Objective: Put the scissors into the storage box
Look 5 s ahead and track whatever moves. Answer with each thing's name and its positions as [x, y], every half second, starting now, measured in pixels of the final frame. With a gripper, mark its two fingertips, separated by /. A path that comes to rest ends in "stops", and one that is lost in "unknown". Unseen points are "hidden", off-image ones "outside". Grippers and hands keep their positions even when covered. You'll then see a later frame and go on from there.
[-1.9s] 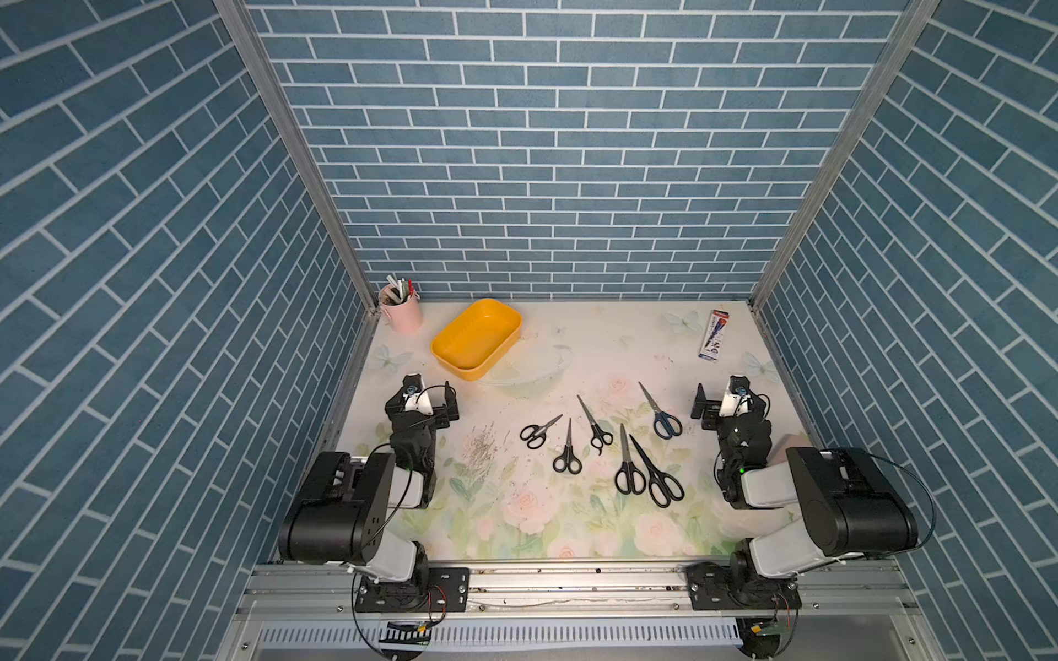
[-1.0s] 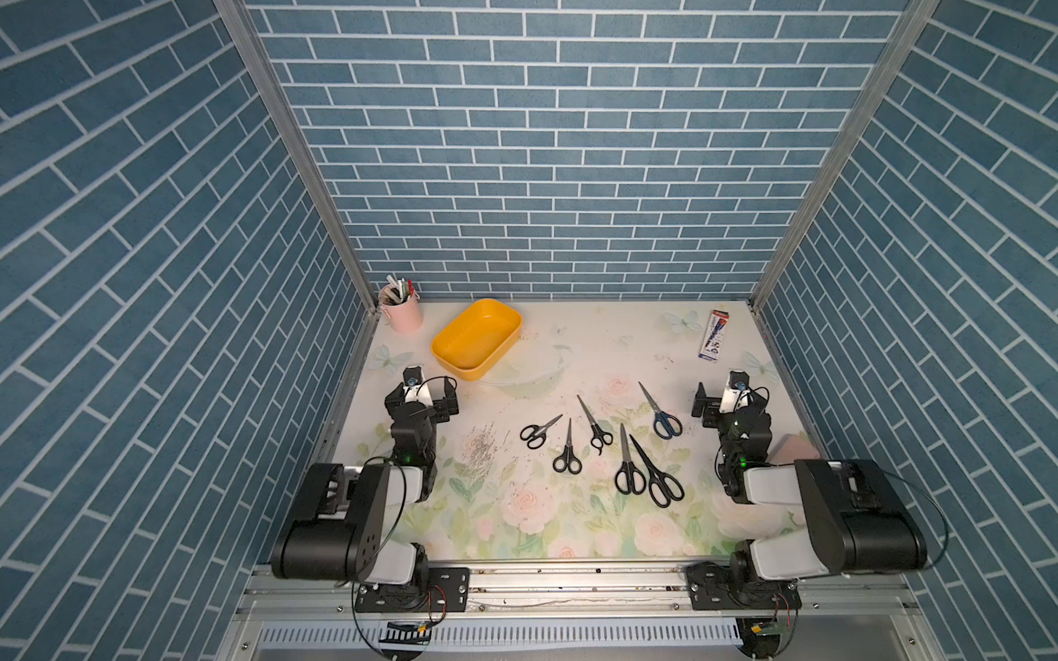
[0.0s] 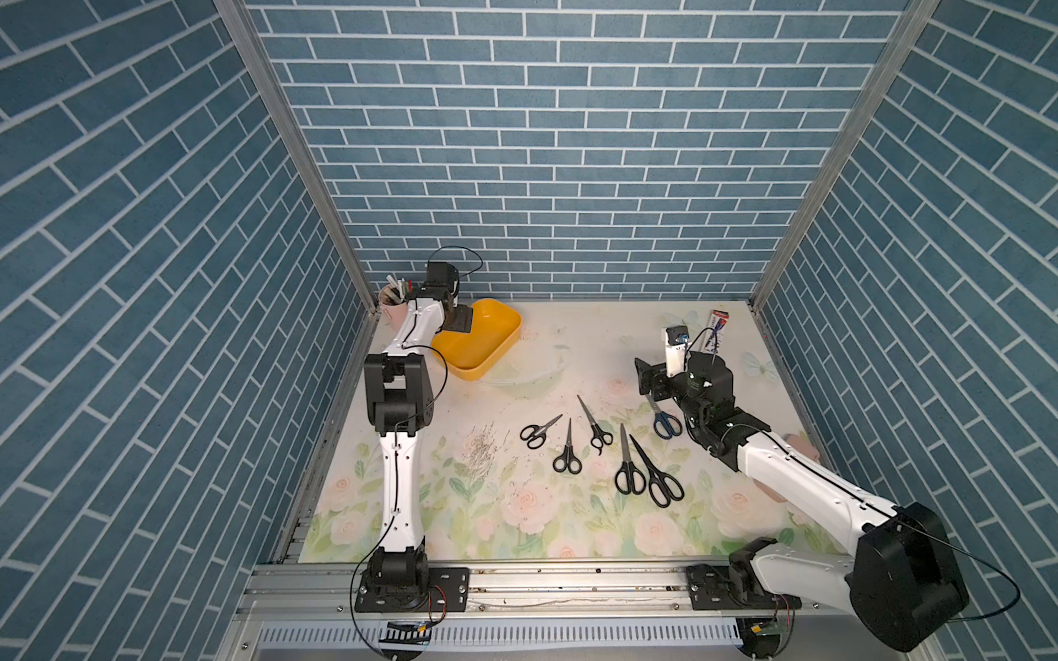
yellow storage box: [478, 337] [481, 337] [479, 348] [476, 391] [486, 410] [510, 407] [515, 408] [500, 413] stops
small black scissors with wide handles: [539, 431] [539, 431] [539, 431] [539, 431] [540, 431] [558, 431] stops
robot's left gripper: [434, 320]/[464, 323] [444, 338]/[459, 341] [453, 344]/[455, 345] [446, 410]/[448, 410] [454, 433]/[457, 433] [482, 428]/[485, 428] [482, 429]/[485, 429] [467, 435]/[470, 435] [461, 439]/[476, 438] [448, 417]/[480, 414] [491, 386]/[521, 389]
robot's right gripper: [636, 360]/[674, 352] [639, 364]/[677, 355] [639, 369]/[677, 360] [642, 368]/[681, 359] [643, 369]/[681, 359] [649, 369]/[689, 359] [649, 371]/[689, 361] [649, 371]/[688, 361] [648, 372]/[688, 361] [642, 373]/[679, 363] [616, 417]/[643, 410]

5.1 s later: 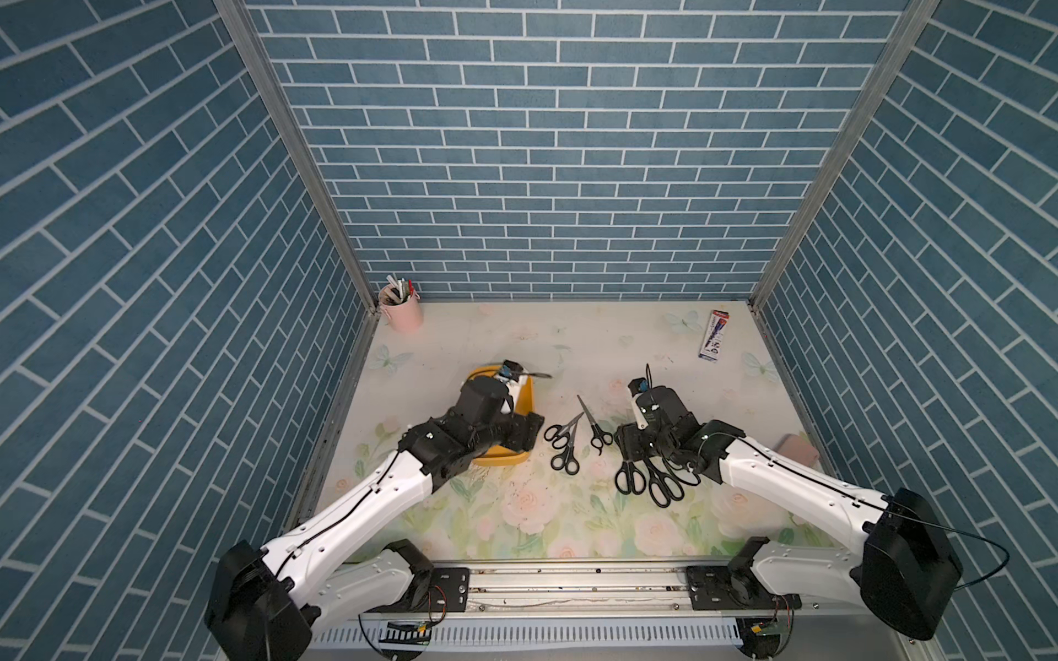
large black-handled scissors: [628, 464] [628, 464] [628, 464] [627, 463] [622, 455] [610, 439] [537, 408] [510, 413] [506, 417] stops
robot's left gripper: [511, 409]/[543, 420] [534, 438]/[565, 471] [535, 437]/[565, 473] [534, 437]/[564, 473] [535, 435]/[565, 472] [518, 419]/[553, 456] [463, 400]/[510, 423] [441, 394]/[490, 409] stops
robot's right gripper: [616, 437]/[639, 431] [623, 477]/[645, 475] [622, 479]/[639, 478] [626, 478]/[634, 478] [624, 475]/[632, 474] [613, 452]/[621, 451] [535, 425]/[543, 422] [510, 427]/[517, 425] [504, 431]/[511, 429] [494, 431]/[509, 427] [503, 397]/[522, 392]

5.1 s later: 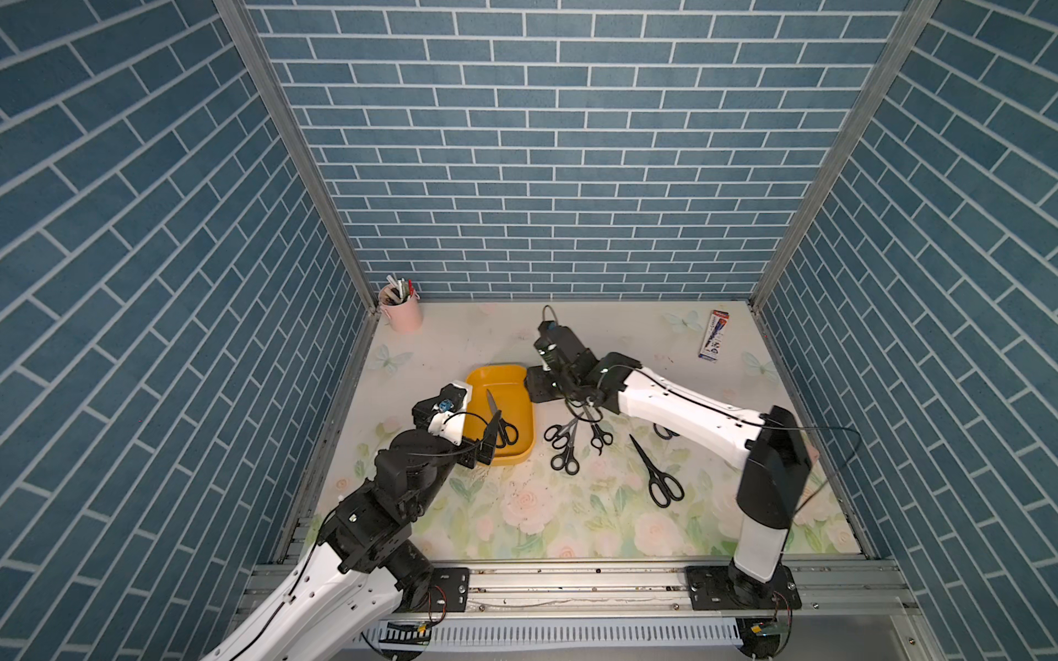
large all-black scissors: [656, 474] [656, 474] [656, 474] [658, 471] [653, 466] [615, 430] [565, 421] [516, 413] [504, 416] stops
robot's left gripper: [454, 394]/[501, 413] [526, 425]/[556, 460] [542, 439]/[567, 478] [543, 442]/[568, 480] [540, 438]/[566, 477] [502, 414]/[537, 442] [436, 393]/[481, 403] [425, 391]/[471, 399] stops
robot's right gripper: [526, 382]/[545, 379] [635, 446]/[656, 445] [654, 481]/[674, 481] [658, 487]/[668, 487] [653, 480]/[661, 480] [614, 441]/[622, 440] [541, 425]/[548, 422] [504, 423]/[511, 421] [504, 432]/[511, 429] [500, 433]/[508, 430] [503, 406]/[521, 399]

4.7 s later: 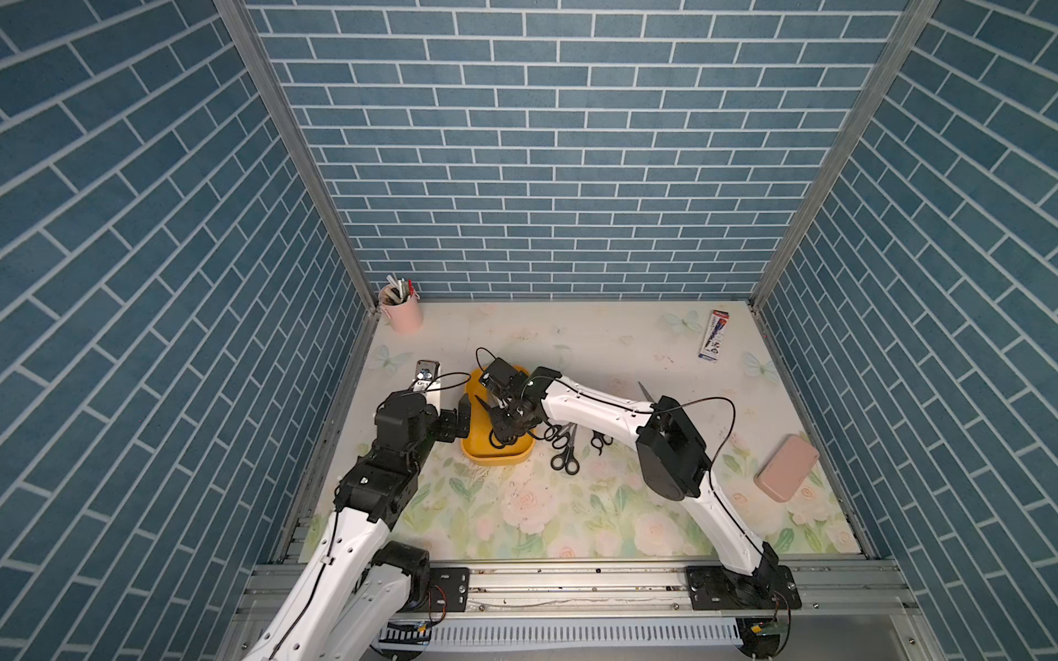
blue-handled scissors: [661, 415] [661, 415] [661, 415] [661, 415] [661, 415] [661, 414] [661, 411] [656, 404] [624, 380] [574, 384] [545, 397]
robot's left gripper: [419, 390]/[466, 396] [432, 388]/[478, 397] [505, 402]/[537, 429] [538, 430]/[563, 466] [533, 431]/[560, 465] [532, 432]/[559, 466] [532, 432]/[559, 466] [514, 410]/[546, 446] [453, 385]/[496, 401] [410, 390]/[455, 391] [406, 395]/[451, 394]
robot's right gripper: [497, 431]/[512, 425] [540, 370]/[560, 366] [655, 403]/[676, 403] [662, 410]/[682, 409] [660, 419]/[678, 418] [660, 419]/[672, 419] [661, 420]/[668, 420] [657, 412]/[665, 412] [625, 390]/[633, 389] [568, 401]/[575, 399] [512, 419]/[519, 417]

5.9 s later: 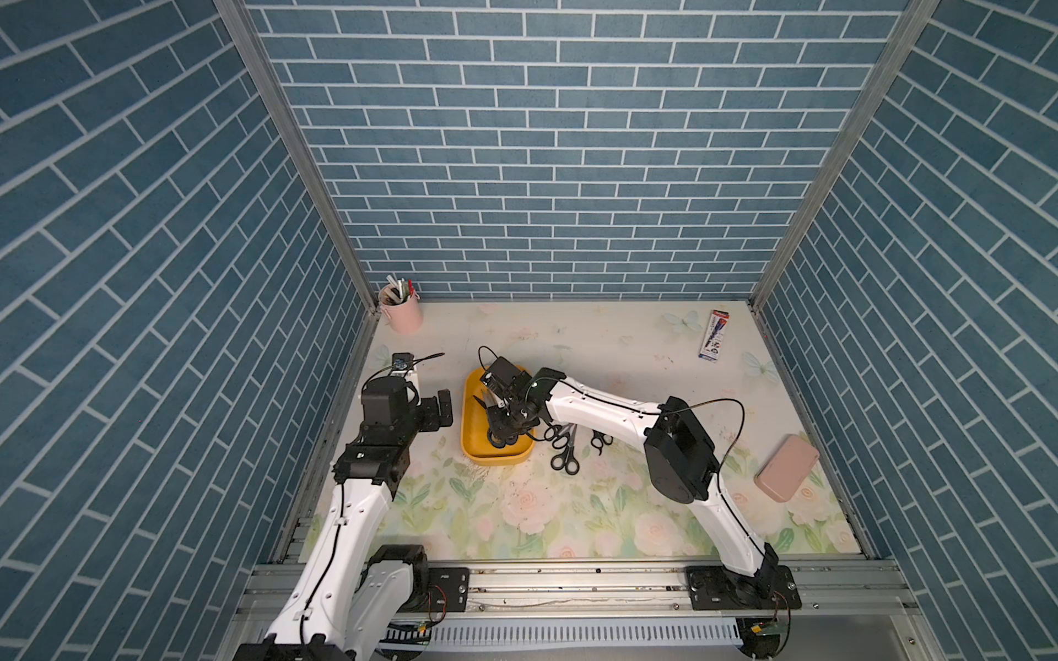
slim black barber scissors: [595, 426] [595, 426] [595, 426] [595, 426] [595, 426] [595, 426] [594, 425] [593, 425] [595, 423] [587, 407] [557, 390]
robot's left gripper: [401, 395]/[447, 392] [412, 392]/[456, 392] [508, 402]/[537, 430] [526, 423]/[553, 454] [525, 424]/[552, 454] [524, 426]/[551, 455] [523, 426]/[550, 455] [516, 424]/[546, 452] [483, 402]/[520, 423] [447, 392]/[490, 403] [423, 391]/[468, 395]
robot's right gripper: [493, 431]/[505, 427] [502, 399]/[523, 391] [591, 399]/[612, 392] [598, 431]/[614, 425] [600, 437]/[613, 432] [599, 444]/[609, 440] [599, 442]/[604, 440] [600, 441]/[604, 439] [602, 439]/[605, 437] [595, 423]/[598, 422] [564, 401]/[568, 400]

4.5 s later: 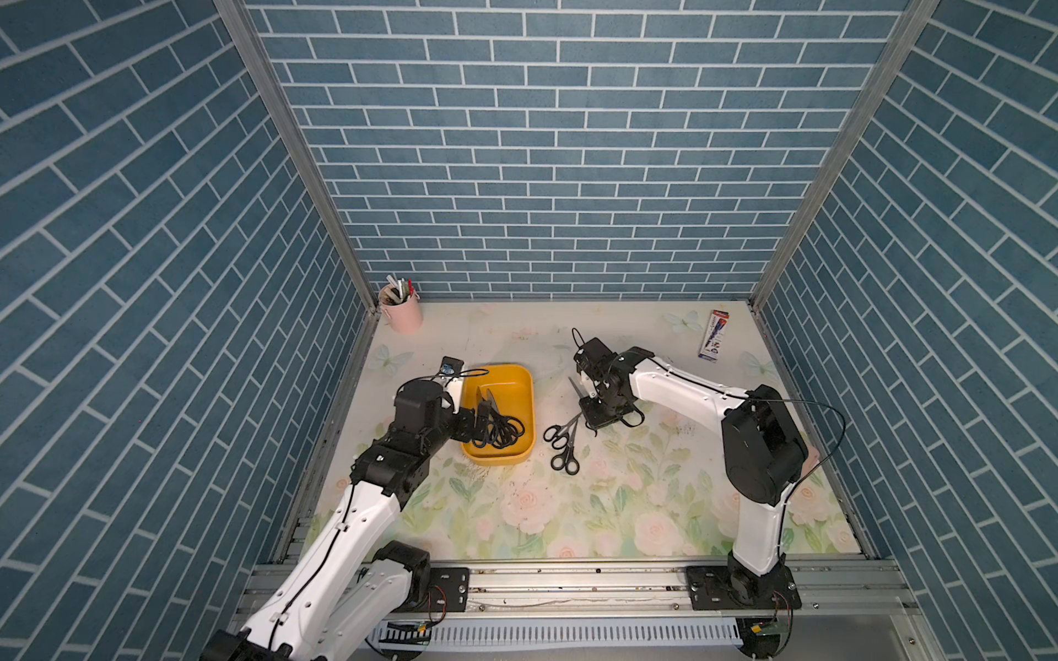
slim black barber scissors: [587, 407] [557, 390] [514, 403] [505, 411] stops
robot's left gripper: [447, 392]/[490, 403] [423, 391]/[468, 395] [404, 394]/[450, 393] [425, 391]/[469, 396] [431, 389]/[473, 396] [435, 384]/[477, 393] [463, 380]/[502, 401] [517, 412]/[551, 429] [551, 434]/[586, 442] [564, 454]/[589, 462] [560, 460]/[579, 466]
robot's right gripper: [595, 423]/[598, 422] [565, 401]/[568, 400] [517, 420]/[519, 419] [511, 426]/[512, 426] [504, 427]/[507, 426] [509, 414]/[521, 409] [572, 392]/[590, 388] [604, 415]/[622, 413] [608, 441]/[631, 429] [624, 447]/[652, 431] [631, 455]/[658, 440]

